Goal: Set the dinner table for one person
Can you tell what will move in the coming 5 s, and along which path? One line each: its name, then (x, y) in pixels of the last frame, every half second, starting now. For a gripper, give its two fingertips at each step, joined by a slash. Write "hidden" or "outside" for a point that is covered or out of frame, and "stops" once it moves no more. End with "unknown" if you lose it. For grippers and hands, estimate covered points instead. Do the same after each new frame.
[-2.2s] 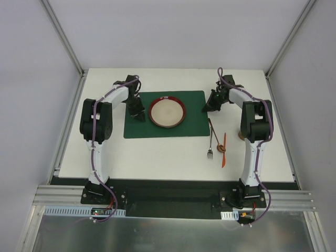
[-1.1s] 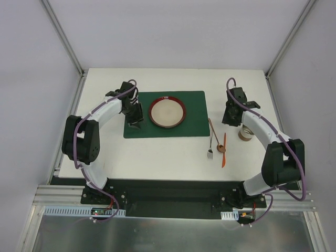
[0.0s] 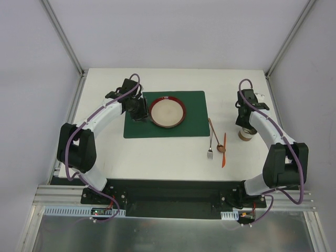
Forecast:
metal cup with brown base: (247, 132) (247, 132) (247, 135) (245, 128) (236, 118) (225, 110) (219, 106) (207, 102) (200, 101) (198, 101) (197, 101)
robot's right gripper: (243, 125)/(248, 127) (240, 128)/(245, 130) (242, 130)/(242, 130) (240, 125)/(240, 125) (231, 111)/(231, 111) (218, 107)/(218, 107) (215, 104)/(216, 104) (202, 101)/(203, 101) (195, 100)/(195, 100) (192, 101)/(193, 100) (188, 102)/(194, 98)

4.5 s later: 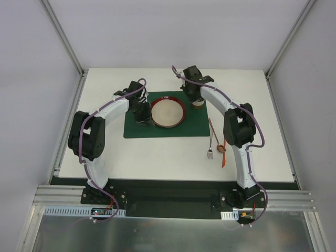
robot's left gripper: (151, 125)/(154, 124) (151, 125)/(154, 124) (151, 125)/(154, 124) (151, 124)/(154, 123) (151, 124)/(154, 123) (151, 125)/(154, 124) (151, 126)/(154, 125) (151, 125)/(154, 125) (151, 126)/(155, 125) (146, 129)/(149, 128) (142, 130)/(145, 129)
robot's right gripper: (192, 101)/(193, 100) (188, 102)/(194, 97) (197, 89)/(199, 88) (209, 100)/(209, 100) (209, 102)/(209, 102) (206, 103)/(206, 103) (204, 102)/(204, 102) (204, 99)/(204, 99) (211, 108)/(213, 108) (203, 115)/(203, 115) (197, 120)/(197, 120)

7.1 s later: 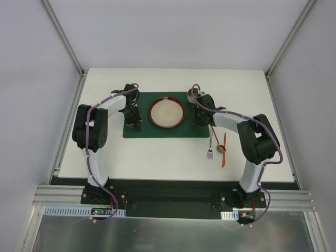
robot's left gripper: (138, 130)/(140, 129) (136, 130)/(138, 129) (136, 129)/(139, 129) (134, 123)/(141, 121) (137, 122)/(145, 120) (140, 124)/(146, 122) (140, 124)/(146, 123) (140, 125)/(145, 124) (138, 126)/(144, 125) (137, 127)/(142, 126) (136, 130)/(141, 129)
robot's right gripper: (192, 124)/(192, 124) (191, 126)/(191, 126) (191, 126)/(191, 126) (189, 129)/(189, 129) (195, 134)/(196, 134) (207, 133)/(214, 133) (209, 141)/(216, 141) (207, 135)/(208, 136) (200, 136)/(200, 136) (198, 137)/(198, 137) (197, 137)/(197, 137)

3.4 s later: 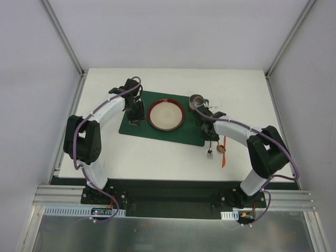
metal cup with brown base: (196, 103) (196, 103) (196, 103) (196, 103) (195, 102) (195, 101) (194, 100) (194, 100) stops
robot's left gripper: (140, 125)/(146, 124) (139, 126)/(144, 125) (137, 127)/(142, 126) (137, 129)/(141, 128) (136, 131)/(139, 131) (136, 131)/(138, 131) (137, 131)/(139, 131) (137, 132)/(139, 131) (139, 133)/(141, 132) (142, 135)/(143, 135) (142, 135)/(143, 135)
robot's right gripper: (208, 139)/(213, 140) (203, 135)/(203, 135) (198, 137)/(198, 137) (197, 137)/(197, 137) (197, 137)/(197, 137) (197, 137)/(197, 137) (198, 137)/(198, 137) (198, 137)/(198, 137) (200, 134)/(200, 134) (202, 128)/(202, 128) (202, 128)/(202, 128)

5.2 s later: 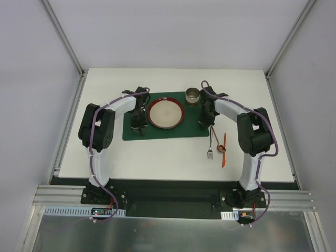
robot's left gripper: (141, 135)/(143, 135) (142, 134)/(143, 134) (143, 131)/(145, 131) (143, 130)/(145, 130) (143, 128)/(144, 128) (142, 126)/(144, 126) (143, 124)/(145, 124) (142, 123)/(143, 122) (140, 124)/(144, 123) (140, 125)/(142, 124) (138, 124)/(145, 123)
robot's right gripper: (202, 128)/(202, 128) (202, 129)/(202, 129) (201, 129)/(201, 129) (201, 129)/(201, 129) (201, 129)/(201, 129) (201, 129)/(201, 129) (201, 129)/(201, 129) (201, 129)/(201, 129) (201, 128)/(201, 129) (199, 120)/(199, 120) (205, 125)/(207, 125)

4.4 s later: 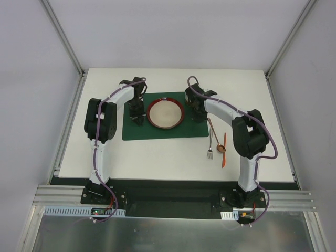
robot's right gripper: (198, 122)/(199, 122) (204, 125)/(206, 125) (216, 128)/(219, 128) (218, 130)/(221, 131) (219, 133)/(222, 134) (217, 134)/(220, 135) (215, 136)/(218, 137) (217, 137)/(219, 137) (217, 136)/(220, 137) (219, 136)/(219, 136) (222, 134)/(222, 134)

